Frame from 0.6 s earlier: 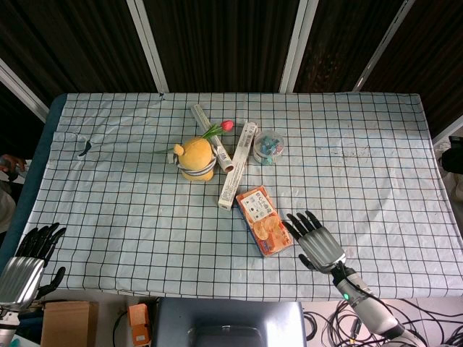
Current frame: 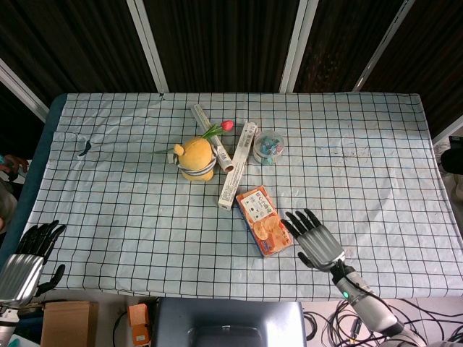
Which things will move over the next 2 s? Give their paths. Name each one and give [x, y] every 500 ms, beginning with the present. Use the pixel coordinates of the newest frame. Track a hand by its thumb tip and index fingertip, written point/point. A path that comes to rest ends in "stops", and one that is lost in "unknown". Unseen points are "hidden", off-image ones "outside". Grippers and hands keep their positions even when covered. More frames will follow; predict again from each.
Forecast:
right robot hand: [300, 254]/[282, 220] [299, 252]/[281, 220] [321, 260]/[308, 226] [343, 268]/[335, 231] [365, 275]/[362, 237]

